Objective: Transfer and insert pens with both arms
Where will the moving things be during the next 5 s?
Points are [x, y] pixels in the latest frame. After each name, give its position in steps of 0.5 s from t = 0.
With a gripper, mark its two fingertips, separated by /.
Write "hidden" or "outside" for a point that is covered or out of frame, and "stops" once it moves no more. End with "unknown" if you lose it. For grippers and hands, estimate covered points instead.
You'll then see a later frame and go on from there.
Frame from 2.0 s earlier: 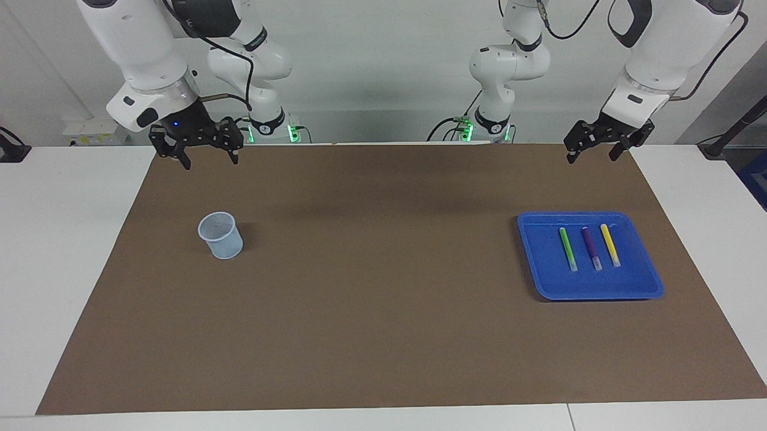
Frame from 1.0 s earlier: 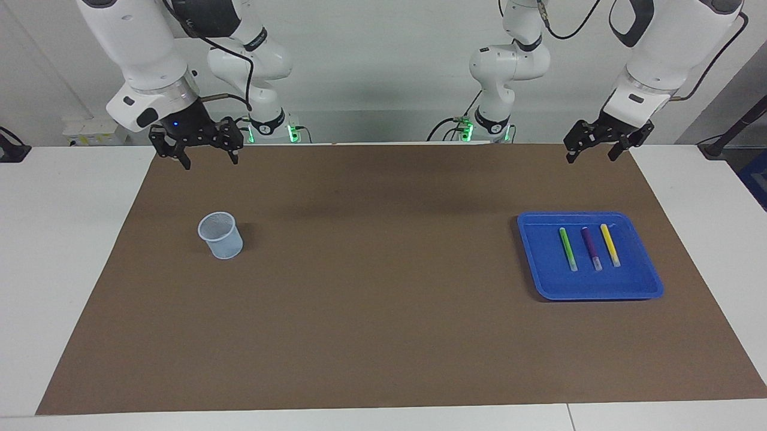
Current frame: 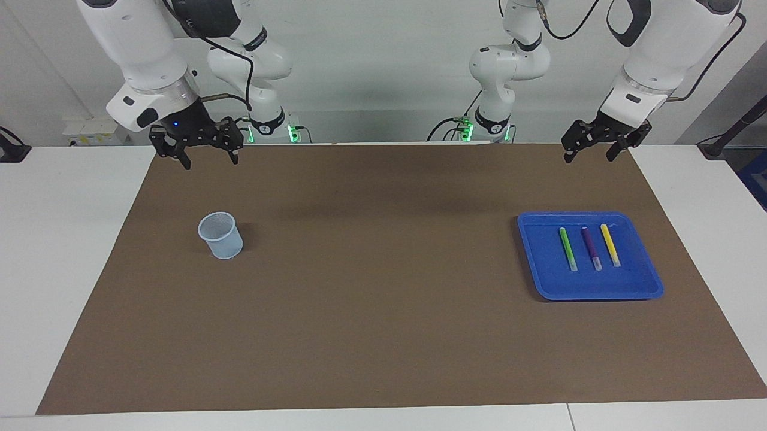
robot's left gripper: [569, 159]/[608, 157] [569, 160]/[608, 157] [570, 161]/[609, 159] [570, 169]/[609, 167] [566, 185]/[602, 181] [563, 198]/[598, 195] [566, 222]/[599, 219] [568, 241]/[599, 238] [562, 263]/[592, 260] [565, 265]/[591, 262] [574, 267]/[580, 266]
robot's right gripper: [190, 166]/[234, 161] [190, 166]/[234, 161] [190, 166]/[234, 161] [190, 166]/[234, 161] [190, 166]/[234, 161] [190, 163]/[234, 158] [198, 165]/[242, 159] [215, 175]/[257, 167] [249, 179]/[287, 174] [289, 184]/[323, 182] [315, 194]/[348, 193]

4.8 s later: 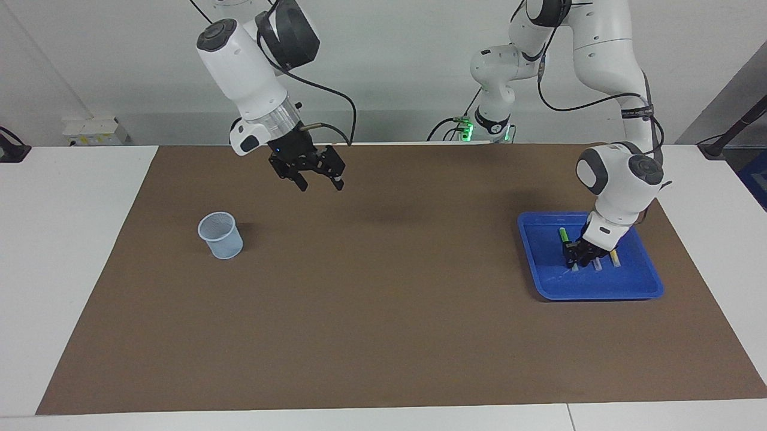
green pen: [569, 249] [570, 249] [570, 249] [569, 242] [549, 235] [514, 225] [473, 209] [452, 202] [448, 199] stops
robot's left gripper: [571, 267]/[584, 265] [575, 267]/[580, 266] [574, 267]/[580, 266] [577, 260]/[582, 259] [567, 252]/[569, 249] [533, 240]/[532, 236] [493, 223]/[491, 218] [468, 215]/[466, 211] [464, 211]/[462, 207] stops
robot's right gripper: [307, 189]/[340, 188] [322, 196]/[354, 196] [329, 194]/[358, 194] [342, 195]/[371, 196] [343, 197]/[372, 198] [352, 198]/[378, 199] [377, 199]/[401, 200] [400, 190]/[425, 189] [419, 188]/[443, 183] [427, 193]/[441, 191] [428, 194]/[438, 193]

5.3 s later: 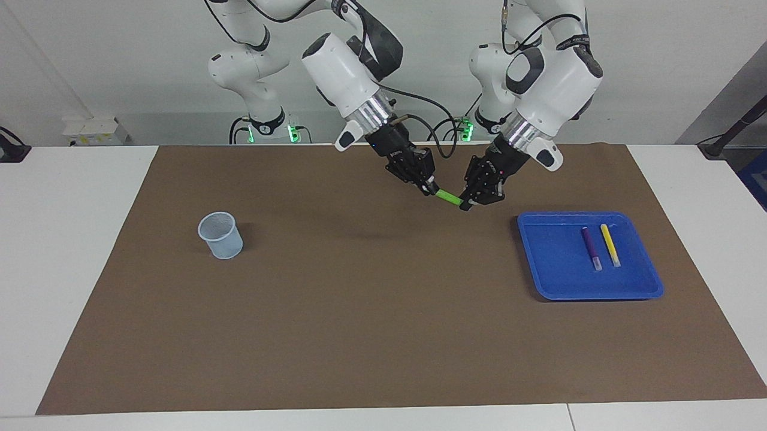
green pen: [447, 196] [447, 196] [448, 198] [426, 202] [370, 205] [288, 206] [223, 212] [215, 226] [215, 233] [220, 232] [222, 231]
robot's left gripper: [464, 209]/[462, 205] [465, 209]/[463, 204] [468, 214]/[458, 194] [487, 216]/[478, 197] [539, 207]/[541, 191] [568, 198]/[588, 191] [594, 215]/[617, 211] [593, 234]/[617, 232] [591, 253]/[615, 251] [590, 261]/[611, 260] [599, 268]/[604, 267]
robot's right gripper: [431, 194]/[437, 193] [431, 194]/[436, 193] [430, 194]/[435, 193] [416, 201]/[421, 200] [363, 210]/[369, 209] [279, 209]/[286, 207] [214, 215]/[221, 212] [213, 226]/[220, 223] [201, 229]/[218, 222] [202, 225]/[239, 211] [261, 213]/[295, 205]

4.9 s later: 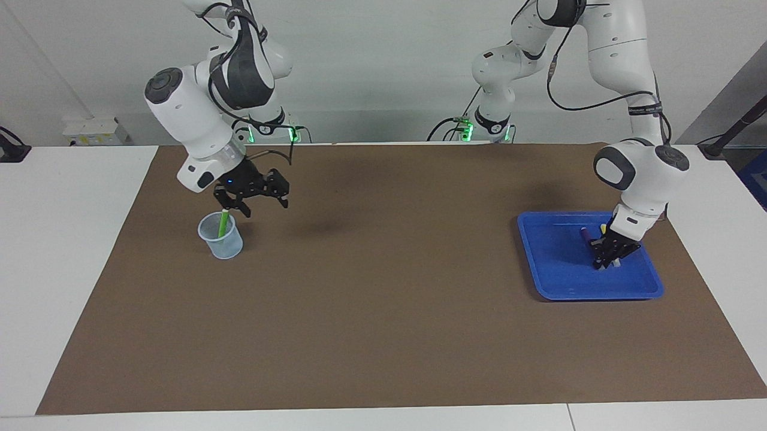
purple pen: [592, 248] [592, 248] [584, 247] [565, 236] [531, 230] [508, 213] [477, 201] [462, 194] [455, 189] stops
robot's left gripper: [599, 268]/[605, 267] [599, 268]/[604, 268] [591, 267]/[595, 266] [575, 256]/[578, 253] [548, 248]/[549, 244] [525, 228]/[523, 223] [491, 212]/[488, 208] [477, 205]/[473, 201] [471, 201]/[468, 197] stops
robot's right gripper: [250, 216]/[284, 207] [318, 201]/[348, 200] [329, 198]/[356, 200] [333, 197]/[358, 199] [342, 196]/[366, 197] [346, 197]/[371, 198] [363, 197]/[386, 198] [377, 189]/[401, 189] [401, 175]/[424, 172] [420, 169]/[438, 165] [430, 179]/[448, 175]

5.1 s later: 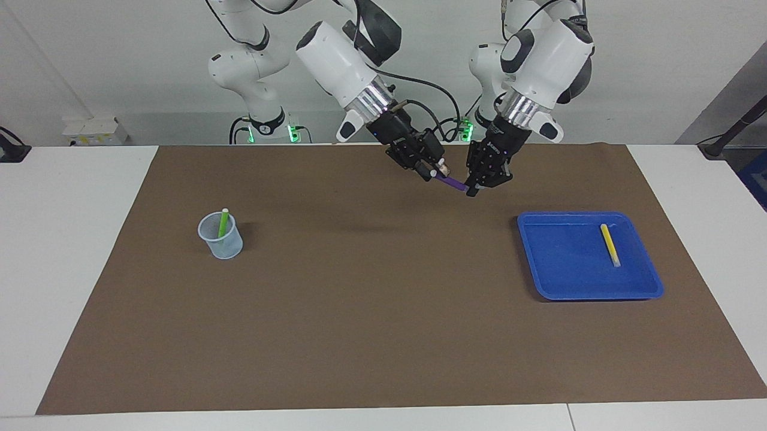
purple pen: [453, 183] [454, 182] [454, 182] [454, 182] [455, 182] [435, 188] [391, 195] [333, 194] [248, 190] [220, 200] [213, 213]
robot's left gripper: [470, 195]/[467, 191] [471, 194]/[468, 190] [472, 195]/[469, 191] [473, 194]/[470, 190] [487, 199]/[468, 180] [495, 201]/[475, 179] [532, 192]/[534, 177] [563, 190]/[584, 183] [573, 192]/[601, 188] [595, 212]/[625, 209] [606, 226]/[638, 224]
robot's right gripper: [431, 179]/[448, 175] [434, 178]/[447, 175] [438, 179]/[444, 178] [437, 180]/[443, 178] [436, 181]/[441, 180] [420, 189]/[426, 187] [381, 197]/[388, 196] [324, 198]/[332, 197] [247, 196]/[255, 193] [216, 205]/[224, 202] [212, 217]/[220, 214]

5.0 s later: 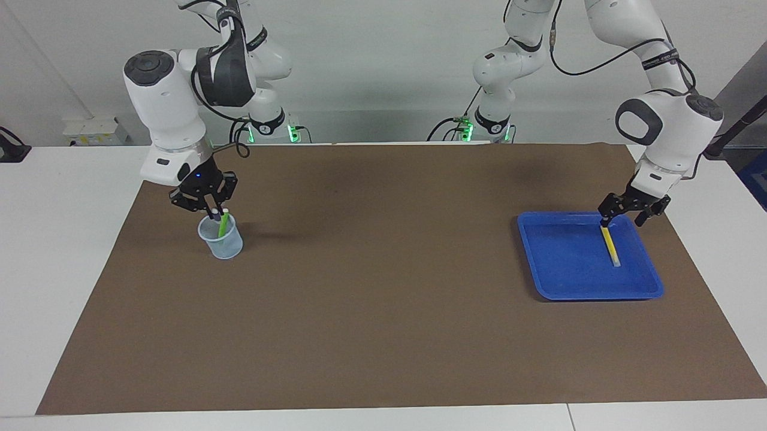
purple pen: [213, 213] [215, 223] [215, 229] stops
yellow pen: [610, 245] [610, 245] [610, 245] [611, 245] [611, 245] [610, 244] [604, 246] [594, 251] [585, 256] [553, 255] [519, 247]
robot's left gripper: [606, 226]/[638, 225] [602, 246]/[633, 245] [606, 250]/[635, 249] [605, 256]/[630, 255] [616, 258]/[621, 258] [616, 258]/[621, 258] [611, 259]/[615, 258] [602, 266]/[604, 263] [605, 270]/[603, 267] [568, 271]/[564, 267] [517, 251]/[513, 247]
robot's right gripper: [212, 217]/[220, 215] [217, 227]/[225, 224] [216, 226]/[226, 222] [205, 228]/[241, 214] [207, 226]/[244, 212] [229, 223]/[266, 209] [261, 214]/[298, 203] [278, 208]/[313, 200] [293, 206]/[325, 198] [314, 203]/[344, 196] [367, 192]/[397, 183]

